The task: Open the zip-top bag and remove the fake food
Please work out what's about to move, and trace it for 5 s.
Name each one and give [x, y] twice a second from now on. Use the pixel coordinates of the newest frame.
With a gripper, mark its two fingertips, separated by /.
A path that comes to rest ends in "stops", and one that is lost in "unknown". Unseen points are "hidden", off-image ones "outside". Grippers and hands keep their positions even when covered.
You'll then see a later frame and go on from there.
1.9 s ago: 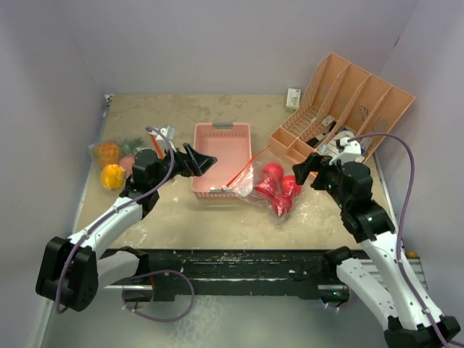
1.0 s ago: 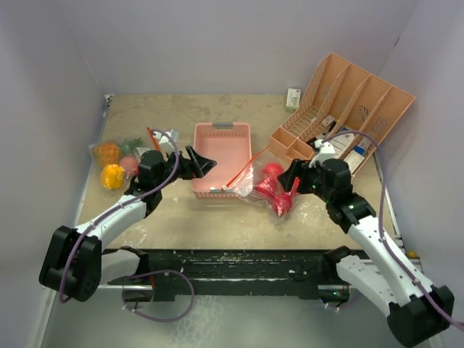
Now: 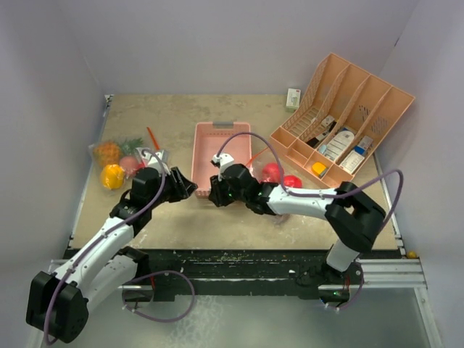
pink plastic basket: [222, 159] [225, 152] [229, 145] [230, 141] [229, 140] [228, 139] [227, 127] [225, 115] [223, 112] [223, 112] [229, 114]
robot's left gripper: [188, 187]/[196, 185] [172, 191]/[192, 187] [178, 190]/[197, 185] [176, 187]/[195, 184] [175, 190]/[195, 189] [176, 187]/[196, 186] [175, 187]/[194, 186] [172, 191]/[192, 190] [172, 192]/[192, 191] [173, 195]/[194, 193] [176, 195]/[196, 193]
robot's right gripper: [210, 197]/[215, 194] [183, 171]/[189, 167] [203, 143]/[220, 134] [211, 164]/[221, 157] [202, 167]/[208, 163] [210, 172]/[216, 168] [206, 166]/[209, 164] [193, 134]/[195, 133] [190, 130]/[202, 126] [226, 101]/[231, 100] [243, 122]/[244, 121]

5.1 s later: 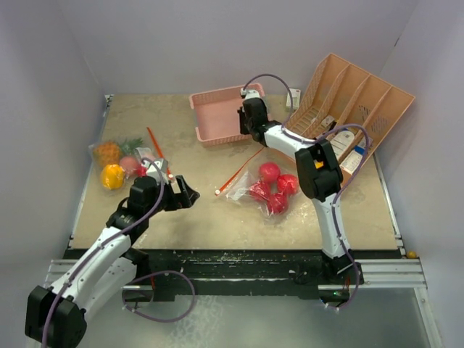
zip-top bag with red fake fruit: [262, 185] [262, 185] [262, 185] [262, 185] [262, 185] [262, 185] [262, 184] [262, 179] [256, 174] [237, 171] [236, 172]
robot's left gripper: [178, 196]/[198, 194] [194, 188]/[210, 186] [218, 190]/[226, 189] [226, 177]/[226, 177] [210, 188]/[226, 184] [218, 195]/[230, 188] [224, 195]/[232, 189] [232, 184]/[232, 184] [239, 160]/[239, 160] [242, 149]/[242, 149] [245, 156]/[245, 156]
robot's right gripper: [244, 125]/[245, 125] [242, 101]/[252, 100] [256, 116]/[270, 112] [258, 132]/[268, 128] [254, 135]/[267, 130] [254, 136]/[267, 131] [255, 136]/[268, 131] [256, 136]/[269, 131] [248, 142]/[257, 135] [244, 137]/[250, 130] [251, 124]/[257, 112]

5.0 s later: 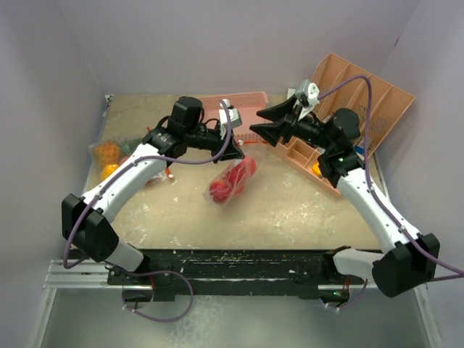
zip-top bag with red fake fruit: [236, 173] [241, 178] [245, 179] [246, 179] [246, 178] [246, 177] [242, 175] [220, 172] [229, 179] stops
robot's left gripper: [245, 156]/[245, 156] [243, 160]/[243, 160] [243, 160]/[243, 160] [243, 161]/[243, 161] [241, 156]/[241, 156] [240, 153]/[240, 153] [237, 151]/[237, 151] [226, 141]/[226, 141] [228, 135]/[230, 142] [235, 144]/[239, 154] [239, 147]/[239, 147]
robot's right gripper: [251, 125]/[257, 113] [246, 143]/[245, 128] [244, 148]/[240, 137] [238, 145]/[238, 145] [237, 147]/[235, 145] [237, 148]/[236, 146] stops

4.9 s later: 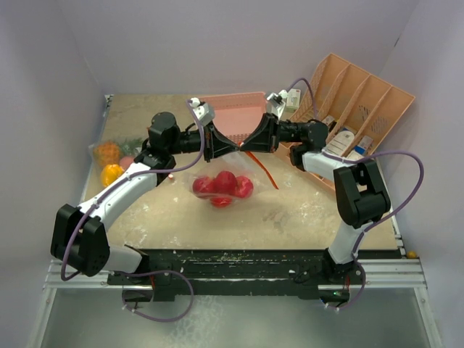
zip-top bag with red fake fruit: [230, 178] [231, 179] [231, 178] [231, 177] [231, 176] [231, 176] [232, 176] [232, 174] [231, 172] [223, 157] [216, 151]
robot's left gripper: [239, 147]/[239, 147] [243, 149]/[243, 149] [242, 148]/[242, 148] [240, 147]/[240, 147] [237, 145]/[237, 145] [237, 145]/[237, 145] [238, 144]/[238, 144] [238, 144]/[238, 144] [235, 141]/[235, 141] [219, 125]/[219, 125] [193, 107]/[193, 107]
robot's right gripper: [239, 148]/[239, 148] [240, 149]/[238, 146] [242, 148]/[239, 143] [242, 144]/[240, 140] [244, 143]/[242, 139] [244, 143]/[242, 140] [243, 142]/[242, 141] [243, 142]/[242, 141] [243, 143]/[242, 143] [245, 150]/[245, 149] [250, 161]/[250, 161]

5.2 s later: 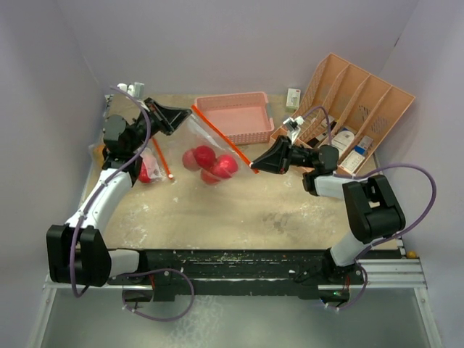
zip-top bag with red fake fruit: [212, 148] [225, 164] [226, 165] [225, 165] [226, 167] [225, 170] [225, 172] [226, 174] stops
robot's left gripper: [189, 109]/[189, 109] [183, 110]/[183, 110] [215, 139]/[219, 141] [208, 143]/[220, 144] [212, 149]/[222, 148] [223, 149]/[230, 149] [235, 147]/[239, 147] [231, 153]/[239, 154] [243, 152]/[243, 152] [235, 154]/[249, 158] [239, 156]/[240, 156]
robot's right gripper: [252, 165]/[252, 164] [254, 173]/[254, 172] [255, 169]/[255, 168] [247, 177]/[248, 175] [246, 179]/[247, 179] [238, 185]/[238, 185] [239, 185]/[239, 185] [240, 185]/[240, 185] stops

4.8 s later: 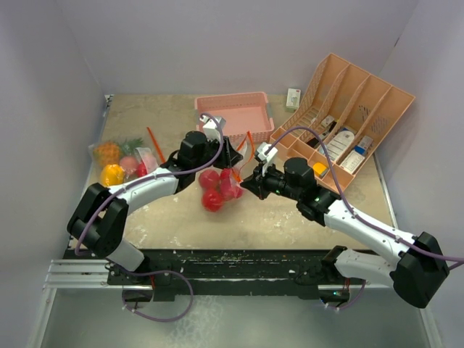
zip-top bag with red fake fruit: [226, 176] [225, 176] [221, 174] [223, 174] [223, 175] [224, 175] [224, 176] [232, 170] [238, 170] [238, 172] [241, 181]
robot's left gripper: [237, 155]/[242, 156] [238, 155]/[238, 155] [237, 150]/[237, 150] [236, 149]/[236, 149] [234, 149]/[234, 149] [237, 150]/[237, 150] [236, 151]/[236, 151] [234, 151]/[234, 151] [238, 155]/[238, 155] [242, 158]/[242, 158] [239, 154]/[254, 160]
robot's right gripper: [241, 182]/[241, 182] [242, 182]/[242, 181] [257, 161]/[266, 157] [237, 157]/[237, 157] [240, 159]/[240, 159] [257, 162]/[263, 161] [240, 159]/[252, 160] [261, 157]/[261, 157] [274, 157]/[284, 158] [256, 147]/[256, 147] [253, 171]/[253, 171]

